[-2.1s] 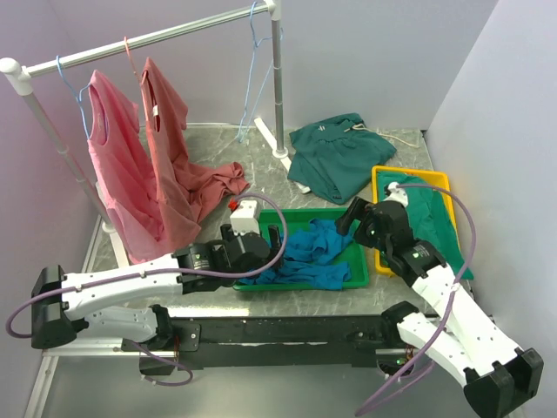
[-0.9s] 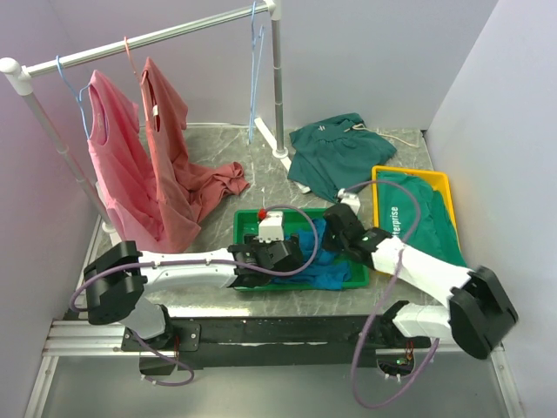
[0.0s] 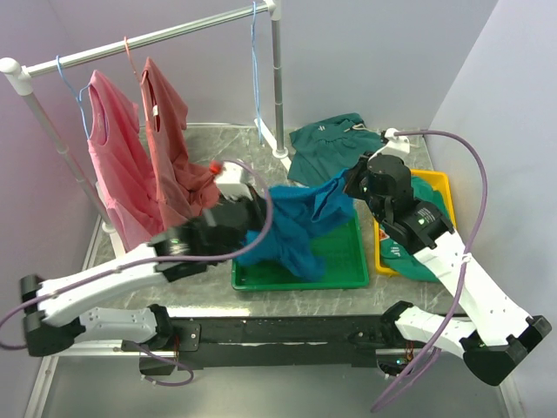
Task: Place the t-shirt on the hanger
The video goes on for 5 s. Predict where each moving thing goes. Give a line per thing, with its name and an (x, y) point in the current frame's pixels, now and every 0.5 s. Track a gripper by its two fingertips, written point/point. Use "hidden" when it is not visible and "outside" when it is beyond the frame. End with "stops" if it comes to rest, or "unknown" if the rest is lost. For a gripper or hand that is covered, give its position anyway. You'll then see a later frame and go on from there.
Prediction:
blue t-shirt: (294, 222) (287, 211) (293, 217) (292, 224) (289, 231) (287, 226) (295, 218) (306, 226) (313, 243) (315, 249) (315, 249)
robot's left gripper: (270, 198)/(270, 198) (275, 148)/(275, 148) (291, 165)/(291, 165) (306, 195)/(306, 195) (290, 188)/(290, 188) (288, 183)/(288, 183) (295, 176)/(295, 176) (281, 160)/(302, 169) (239, 181)/(258, 188) (281, 203)/(295, 207) (287, 220)/(303, 222)
robot's right gripper: (347, 172)/(347, 172) (365, 142)/(365, 142) (334, 158)/(349, 161) (336, 200)/(360, 205) (327, 200)/(348, 206) (315, 216)/(331, 220) (326, 205)/(326, 205) (389, 122)/(389, 122) (260, 190)/(268, 190) (330, 198)/(347, 202) (343, 222)/(362, 228)

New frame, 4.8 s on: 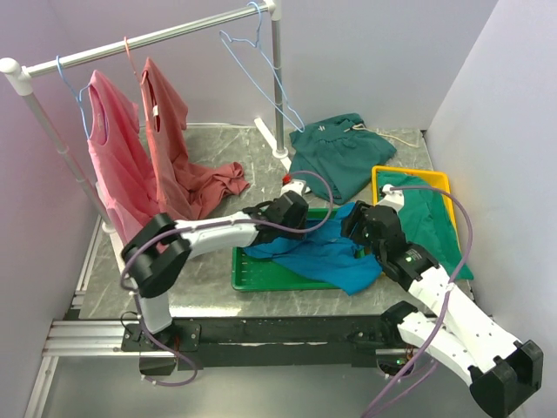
blue t-shirt: (315, 249) (315, 248) (315, 247) (328, 212) (322, 144) (303, 200) (295, 230) (293, 236) stops
robot's left gripper: (289, 226)/(303, 229) (295, 215)/(296, 215) (292, 207)/(292, 207) (285, 191)/(285, 191) (243, 70)/(243, 70) (266, 169)/(266, 169) (263, 225)/(276, 226) (252, 131)/(274, 124) (225, 162)/(245, 157) (224, 165)/(245, 161) (217, 165)/(237, 162)
robot's right gripper: (343, 220)/(361, 226) (348, 226)/(368, 235) (354, 232)/(371, 243) (368, 196)/(368, 196) (407, 90)/(407, 90) (363, 168)/(363, 168) (335, 228)/(344, 231) (323, 166)/(345, 168) (292, 105)/(314, 101) (271, 113)/(291, 106) (260, 87)/(275, 81)

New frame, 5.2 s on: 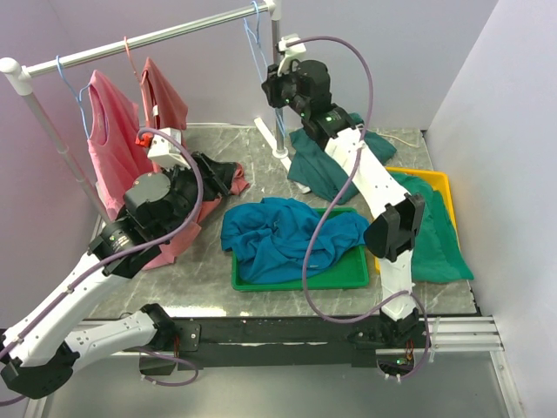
light blue wire hanger: (264, 69) (264, 63) (279, 84) (317, 154) (342, 212) (344, 238) (341, 251) (343, 256) (341, 257) (328, 259) (318, 252)
robot's left gripper: (216, 164)/(234, 162) (213, 167)/(231, 165) (217, 177)/(236, 175) (251, 211)/(268, 213) (267, 237)/(282, 240) (269, 237)/(271, 238) (266, 230)/(266, 230) (264, 236)/(274, 238) (266, 236)/(266, 236) (265, 227)/(265, 227) (265, 228)/(265, 228)
robot's right gripper: (260, 86)/(266, 83) (265, 75)/(265, 75) (281, 94)/(281, 94) (325, 168)/(326, 168) (349, 231)/(349, 231) (351, 251)/(351, 251) (345, 266)/(345, 266) (354, 258)/(354, 258) (349, 266)/(349, 266) (336, 269)/(336, 269) (326, 264)/(327, 264)

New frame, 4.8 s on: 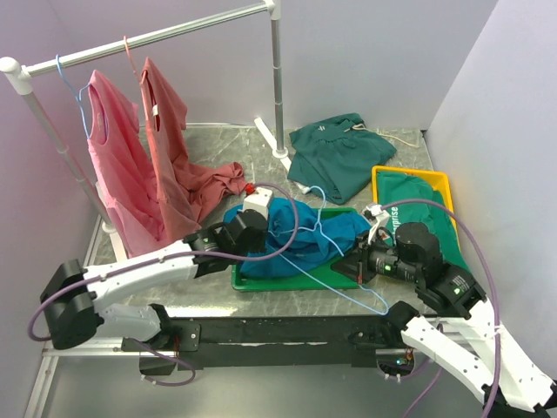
blue t-shirt: (291, 236) (290, 234) (287, 233) (285, 233) (280, 233) (276, 232) (275, 232) (275, 234) (274, 235) (270, 231) (269, 230)
light blue wire hanger: (324, 253) (308, 249) (298, 242) (293, 239) (289, 237) (288, 234) (286, 233) (281, 229) (278, 212) (273, 203) (272, 202)
robot's left gripper: (265, 231)/(265, 231) (264, 223)/(264, 223) (267, 220)/(267, 220) (264, 208)/(264, 208) (253, 185)/(268, 189) (231, 196)/(255, 206) (276, 193)/(297, 207) (283, 191)/(285, 192) (276, 174)/(279, 175) (274, 165)/(277, 165) (274, 166)/(277, 167)
robot's right gripper: (329, 264)/(330, 264) (312, 266)/(312, 266) (301, 257)/(301, 257) (294, 251)/(294, 251) (289, 249)/(289, 249) (288, 244)/(288, 244) (286, 244)/(286, 244) (285, 242)/(300, 232) (331, 222)/(349, 222) (271, 263)/(293, 259) (248, 250)/(272, 249)

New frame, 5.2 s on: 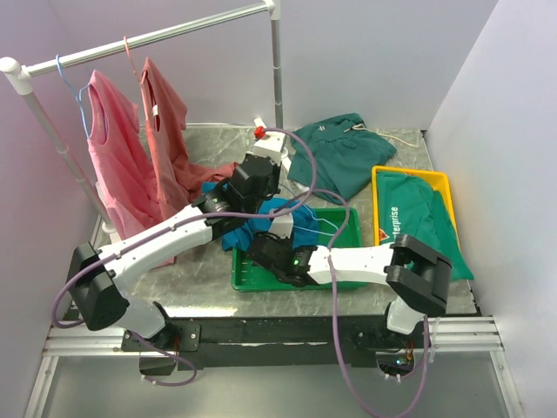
blue t-shirt: (268, 229) (267, 228) (271, 230) (276, 230) (281, 229) (285, 228) (282, 216) (274, 200) (285, 215) (284, 218) (291, 206)
light blue wire hanger: (272, 202) (269, 201) (266, 194) (264, 192) (264, 194) (265, 198) (263, 189) (258, 170) (269, 169) (269, 164) (283, 146)
robot's left gripper: (273, 164)/(276, 165) (270, 163)/(273, 164) (261, 152)/(264, 153) (255, 155)/(259, 156) (254, 158)/(258, 159) (255, 161)/(258, 162) (255, 160)/(258, 161) (266, 128)/(269, 129) (274, 127)/(277, 128) (281, 131)/(284, 133) (274, 122)/(288, 128)
robot's right gripper: (257, 250)/(277, 250) (277, 247)/(277, 247) (301, 238)/(301, 238) (322, 230)/(322, 230) (333, 230)/(333, 230) (343, 223)/(343, 223) (333, 200)/(333, 200) (299, 170)/(319, 169) (327, 180)/(355, 168) (308, 218)/(328, 206) (318, 202)/(319, 202)

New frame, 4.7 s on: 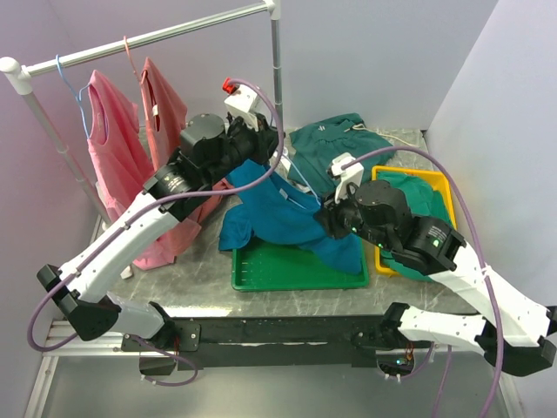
blue t-shirt: (285, 217) (293, 201) (288, 151) (291, 136) (295, 132) (300, 125) (287, 143) (269, 142) (257, 133) (251, 132) (246, 139)
light blue wire hanger: (269, 164) (290, 137) (297, 69) (299, 56) (300, 59) (316, 62) (295, 92) (261, 87) (237, 72) (226, 72) (226, 85)
robot's left gripper: (281, 131)/(284, 132) (265, 118)/(294, 131) (219, 109)/(243, 119) (281, 227)/(287, 230) (330, 250)/(335, 253) (312, 181)/(317, 180) (289, 162)/(292, 162) (280, 154)/(283, 153) (272, 141)/(275, 140) (262, 154)/(274, 150) (237, 175)/(262, 167)
robot's right gripper: (313, 214)/(320, 209) (322, 192)/(322, 192) (318, 136)/(319, 136) (319, 115)/(320, 115) (314, 118)/(315, 118) (341, 137)/(341, 137) (321, 164)/(321, 164) (279, 129)/(280, 129) (260, 115)/(260, 115) (250, 118)/(250, 118) (250, 118)/(270, 112)

